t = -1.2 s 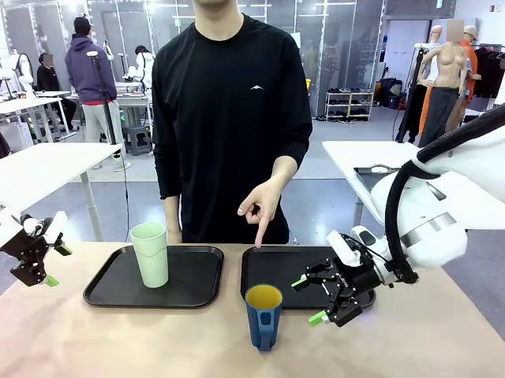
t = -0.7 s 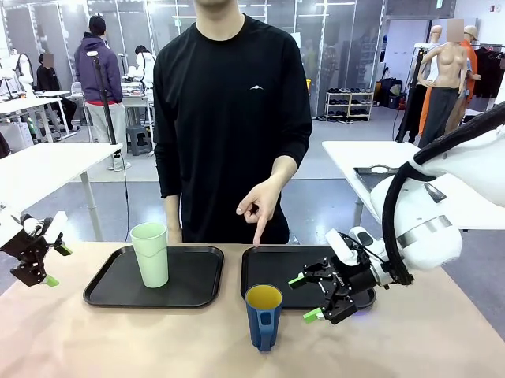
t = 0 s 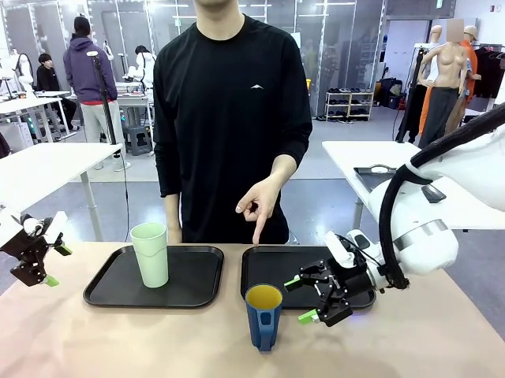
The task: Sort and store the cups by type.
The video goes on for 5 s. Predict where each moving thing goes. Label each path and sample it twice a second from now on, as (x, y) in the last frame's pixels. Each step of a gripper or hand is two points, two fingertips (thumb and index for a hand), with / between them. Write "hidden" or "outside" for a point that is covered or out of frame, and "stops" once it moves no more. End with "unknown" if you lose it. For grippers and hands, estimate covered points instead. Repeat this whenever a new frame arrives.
blue mug with yellow interior: (264, 317) (264, 317) (264, 317) (264, 317) (264, 317) (264, 317) (264, 316) (264, 315) (265, 308) (269, 296) (272, 292)
hand on the right: (238, 211)/(255, 243) (236, 211)/(254, 243) (237, 211)/(255, 243) (238, 211)/(256, 243) (239, 211)/(258, 243) (240, 211)/(258, 243) (240, 211)/(259, 243) (253, 217)/(267, 238) (276, 230)/(282, 236) (284, 241)/(292, 249) (282, 243)/(290, 252)
robot's right gripper: (286, 290)/(298, 320) (278, 299)/(287, 327) (271, 302)/(280, 330) (263, 304)/(274, 332) (254, 305)/(265, 333) (250, 307)/(261, 335) (247, 310)/(255, 331) (247, 314)/(252, 326) (247, 300)/(253, 322) (253, 288)/(259, 311) (254, 289)/(259, 312)

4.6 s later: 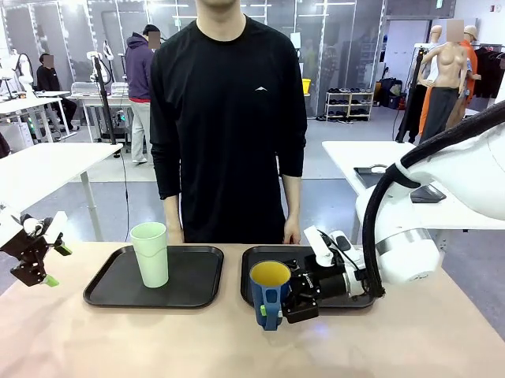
blue mug with yellow interior: (270, 294) (273, 292) (279, 284) (295, 251) (303, 239) (302, 244) (299, 254) stops
hand on the left: (182, 250)/(178, 261) (177, 248)/(173, 259) (173, 247)/(169, 258) (170, 248)/(166, 259) (169, 248)/(165, 259) (170, 249)/(166, 260) stops
hand on the right: (286, 243)/(294, 251) (282, 243)/(290, 252) (278, 243)/(286, 252) (275, 243)/(282, 252) (274, 243)/(281, 252) (275, 243)/(282, 253) (277, 243)/(283, 252) stops
robot's right gripper: (253, 287)/(259, 310) (254, 289)/(259, 312) (265, 279)/(269, 300) (288, 242)/(289, 256) (291, 233)/(291, 245) (293, 241)/(291, 252) (289, 250)/(287, 262) (290, 250)/(287, 265) (292, 251)/(289, 266) (298, 253)/(295, 268) (321, 251)/(318, 267)

